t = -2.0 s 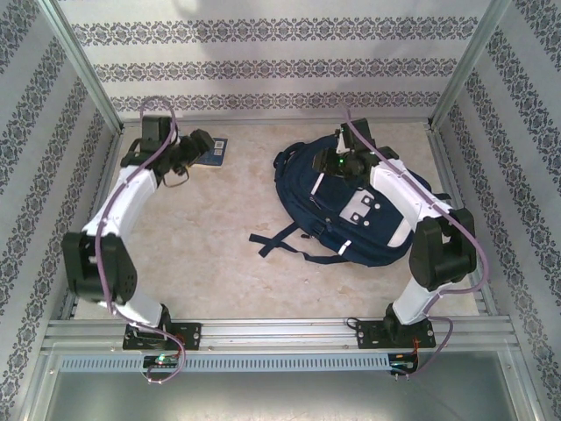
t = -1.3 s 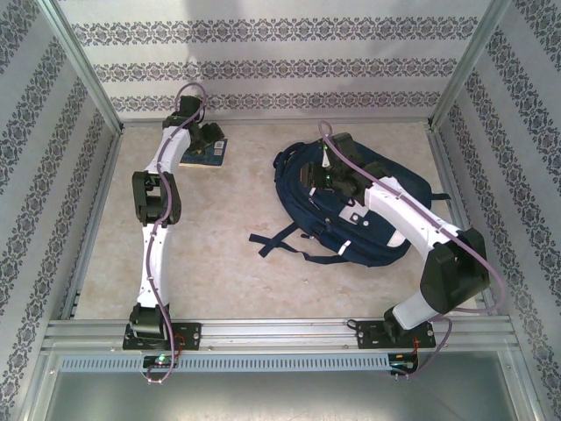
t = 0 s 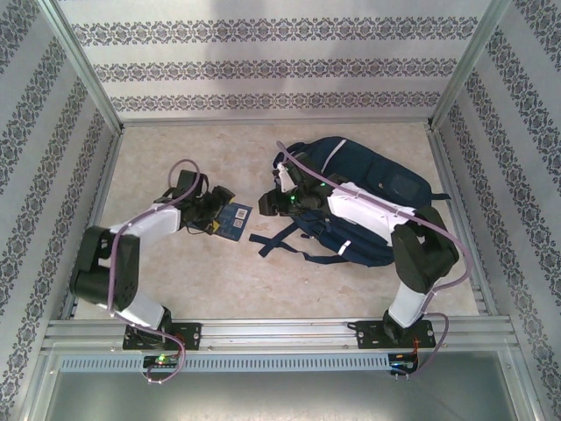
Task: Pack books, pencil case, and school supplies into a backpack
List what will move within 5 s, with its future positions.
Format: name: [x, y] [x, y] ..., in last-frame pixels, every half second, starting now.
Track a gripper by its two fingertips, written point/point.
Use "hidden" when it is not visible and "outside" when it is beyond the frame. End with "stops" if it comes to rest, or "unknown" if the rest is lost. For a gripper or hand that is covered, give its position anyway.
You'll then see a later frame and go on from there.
dark blue book: [220, 218] [216, 218] [215, 218] [215, 218] [217, 219] [219, 218] [221, 218] [236, 205] [253, 188] [267, 172] [263, 157]
left gripper: [231, 200]/[213, 232] [204, 175]/[185, 205] [202, 180]/[184, 207] [202, 185]/[186, 213] [204, 188]/[187, 215] [211, 183]/[194, 205] [219, 179]/[200, 195] [230, 177]/[216, 189] [242, 176]/[234, 184] [252, 173]/[248, 177] [248, 160]/[245, 164]
right gripper: [261, 203]/[274, 220] [248, 206]/[264, 223] [237, 207]/[253, 221] [237, 204]/[250, 215] [238, 203]/[248, 210] [238, 197]/[245, 203] [239, 191]/[242, 195] [252, 175]/[254, 179] [267, 156]/[270, 160] [280, 140]/[283, 144] [285, 132]/[288, 137]

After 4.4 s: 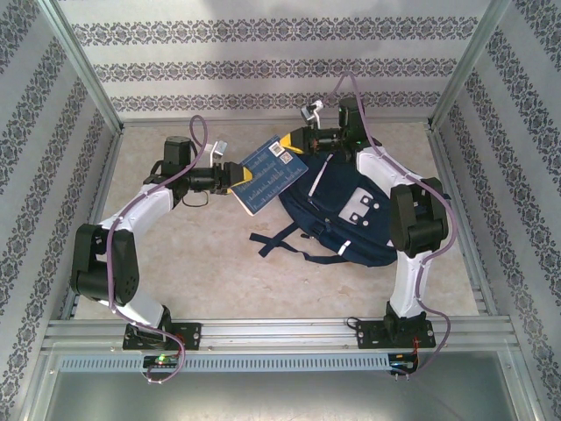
navy backpack: [353, 200] [353, 200] [353, 200] [353, 200] [353, 200] [352, 201] [352, 201] [351, 201] [343, 202] [309, 198] [301, 196]
dark blue book: [267, 175] [264, 160] [256, 157] [244, 162] [218, 182] [217, 187] [216, 189] [215, 190] [211, 191] [207, 190] hidden
left gripper: [252, 175]/[249, 180] [249, 162]/[246, 167] [247, 159]/[245, 163] [238, 164]/[236, 168] [217, 183]/[216, 188] [216, 189]/[214, 193] [215, 192]/[213, 196] [215, 192]/[213, 196] [212, 194]/[211, 197] [209, 192]/[208, 196] [226, 191]/[224, 194]
right gripper: [280, 141]/[282, 146] [284, 134]/[287, 138] [279, 134]/[282, 139] [303, 136]/[313, 153] [314, 164]/[331, 183] [314, 171]/[328, 185] [312, 168]/[324, 180] [310, 165]/[318, 174] [305, 169]/[308, 173] [293, 168]/[295, 171] [291, 164]/[293, 168]

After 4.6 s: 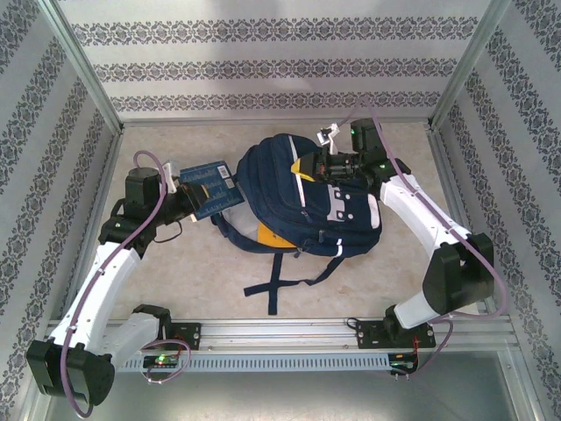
left gripper: [209, 192]/[207, 196] [230, 190]/[229, 194] [252, 189]/[250, 193] [273, 187]/[272, 191] [263, 177]/[261, 197] [256, 179]/[247, 205] [259, 197]/[252, 219] [264, 218]/[260, 234] [270, 235]/[269, 246] [276, 234]/[275, 243] [275, 237]/[274, 242]
right gripper: [291, 168]/[293, 171] [291, 163]/[293, 167] [292, 159]/[293, 162] [292, 154]/[294, 158] [294, 152]/[296, 156] [299, 150]/[301, 154] [294, 154]/[296, 157] [286, 158]/[288, 162] [279, 162]/[282, 166] stops

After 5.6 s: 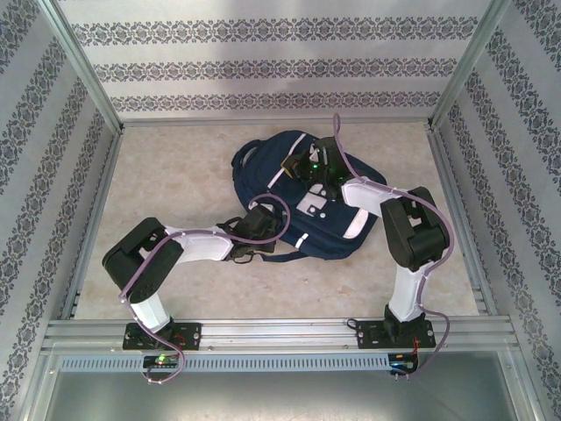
navy backpack: [308, 195] [309, 196] [309, 197] [309, 198] [307, 195] [309, 190] [311, 188] [311, 188] [312, 189] [316, 189] [317, 188]
left gripper: [275, 237]/[274, 240] [275, 239]/[274, 243] [278, 241]/[277, 245] [280, 240]/[279, 244] [293, 242]/[292, 246] [308, 239]/[306, 242] [313, 236]/[311, 239] [312, 237]/[310, 241] [307, 240]/[305, 243] [295, 239]/[293, 243] [282, 238]/[280, 242]
right gripper: [282, 165]/[286, 169] [307, 163]/[323, 182] [325, 231]/[338, 251] [333, 254]/[337, 260] [339, 248]/[342, 253] [334, 232]/[345, 248] [329, 224]/[343, 250] [332, 226]/[341, 250] [340, 230]/[345, 244] [348, 226]/[353, 235] [356, 218]/[359, 224]

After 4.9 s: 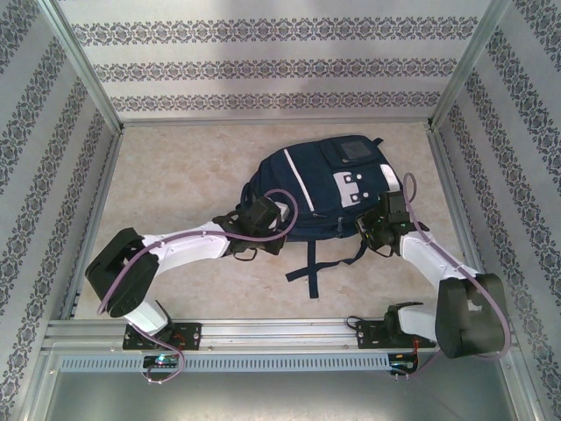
navy backpack: [320, 189] [307, 185] [297, 185] [295, 185] [295, 185] [297, 186] [302, 188] [303, 189] [309, 192] stops
left gripper: [283, 237]/[281, 240] [277, 243]/[275, 246] [287, 244]/[285, 248] [288, 245]/[287, 248] [288, 245]/[287, 248] [283, 244]/[281, 247] [280, 243]/[278, 246] [280, 243]/[278, 246] [313, 246]/[311, 250] stops
right gripper: [357, 221]/[360, 227] [352, 205]/[355, 210] [334, 199]/[348, 223] [318, 219]/[331, 235] [312, 225]/[318, 233] [316, 227]/[319, 232] [333, 220]/[338, 226] [339, 210]/[355, 231] [327, 230]/[342, 253] [327, 233]/[338, 252] [328, 237]/[334, 245]

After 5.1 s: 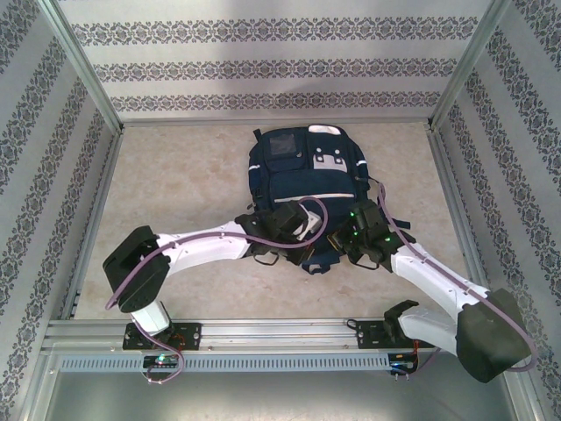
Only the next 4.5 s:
left gripper: [312, 250]/[310, 253] [302, 249]/[300, 252] [296, 245]/[295, 248] [305, 245]/[303, 248] [317, 247]/[315, 250] [311, 243]/[309, 247] [298, 236]/[296, 239] [291, 229]/[289, 237] [276, 216]/[275, 230] [253, 202]/[253, 215]
right gripper: [329, 238]/[333, 243] [339, 233]/[342, 238] [343, 224]/[352, 236] [330, 223]/[346, 246] [328, 233]/[337, 247] [334, 235]/[339, 242] [339, 235]/[343, 240] [340, 235]/[344, 239] [318, 238]/[321, 242] [287, 240]/[290, 245]

